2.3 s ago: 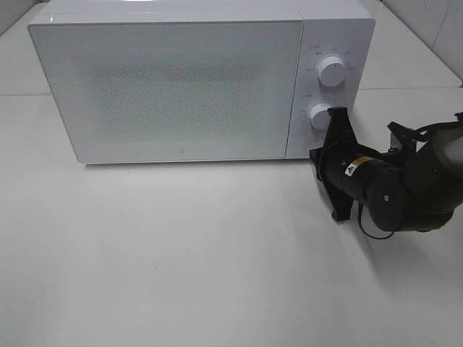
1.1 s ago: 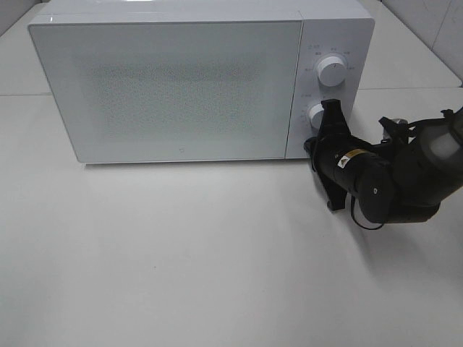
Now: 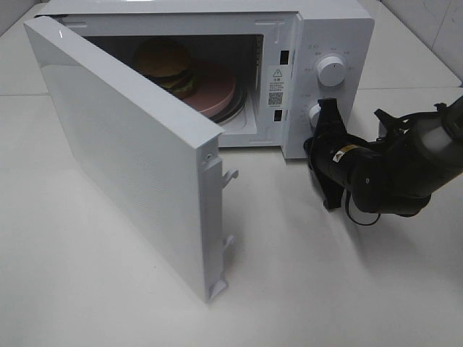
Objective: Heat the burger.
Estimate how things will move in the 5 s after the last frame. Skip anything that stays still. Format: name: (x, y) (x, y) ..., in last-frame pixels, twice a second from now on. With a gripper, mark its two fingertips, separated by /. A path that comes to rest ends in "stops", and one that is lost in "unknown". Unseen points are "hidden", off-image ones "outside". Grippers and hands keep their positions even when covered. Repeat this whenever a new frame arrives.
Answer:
white microwave door: (127, 150) (117, 154) (107, 159) (101, 162) stops
right gripper: (309, 142)/(308, 147) (309, 144)/(308, 149) (309, 145)/(309, 150) (319, 146)/(318, 151) (308, 159)/(307, 171) (304, 150)/(297, 234) (272, 140)/(271, 221) (240, 129)/(245, 207) (209, 111)/(214, 179) (197, 103)/(202, 167) (189, 95)/(194, 156)

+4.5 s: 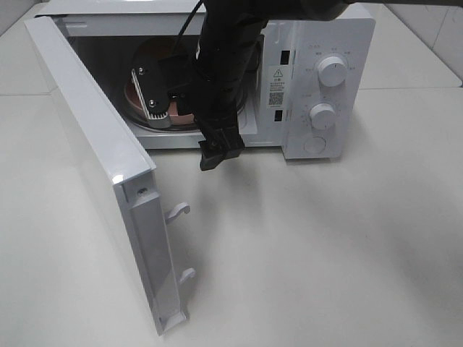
pink plate: (181, 92) (181, 92) (181, 92) (181, 92) (181, 92) (181, 92) (181, 92) (181, 92) (190, 94) (198, 97) (199, 103)
burger: (164, 69) (164, 69) (164, 69) (164, 69) (164, 69) (164, 69) (164, 69) (164, 69) (173, 71) (182, 74) (182, 78)
right gripper: (197, 103)/(202, 167) (189, 95)/(194, 156) (188, 89)/(193, 149) (188, 83)/(192, 142) (185, 79)/(189, 137) (184, 84)/(188, 141) (185, 97)/(188, 138) (185, 111)/(187, 128) (190, 116)/(191, 126) (196, 119)/(196, 127) (197, 124)/(198, 132)

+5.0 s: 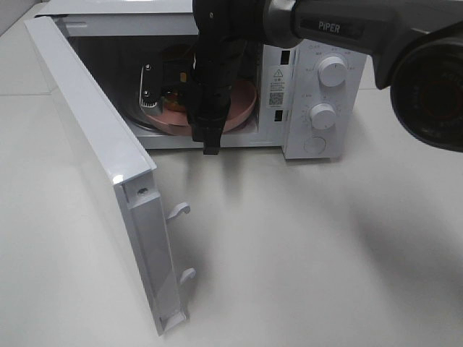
pink plate: (199, 103) (198, 106) (196, 108) (195, 109) (199, 109) (218, 113) (256, 122) (297, 127) (346, 125) (408, 117) (440, 123)
burger: (182, 79) (181, 80) (180, 81) (177, 80) (179, 79) (194, 83) (229, 87) (273, 85) (325, 78) (387, 69) hidden
right gripper: (197, 125)/(198, 133) (199, 129)/(200, 138) (201, 133)/(202, 142) (207, 136)/(208, 145) (220, 139)/(220, 149) (247, 145)/(248, 156) (294, 153)/(294, 164) (347, 156)/(347, 167) (404, 154)/(404, 165) outside outside

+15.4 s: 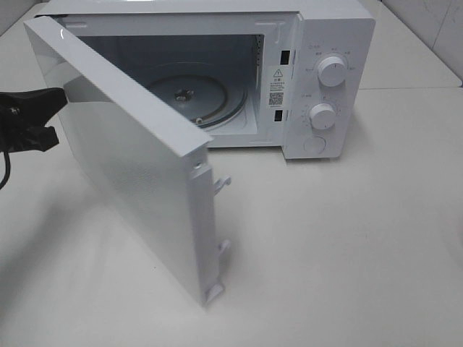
white microwave door: (124, 153) (164, 118) (171, 99) (173, 94) stops
left gripper: (62, 91)/(67, 100) (80, 98)/(85, 108) (105, 87)/(109, 96) (133, 83)/(137, 91) (163, 81)/(166, 89) (216, 72)/(218, 79) (241, 63)/(244, 70) (249, 29)/(252, 37) (252, 20)/(256, 28) (234, 50)/(242, 59) (181, 82)/(194, 92)

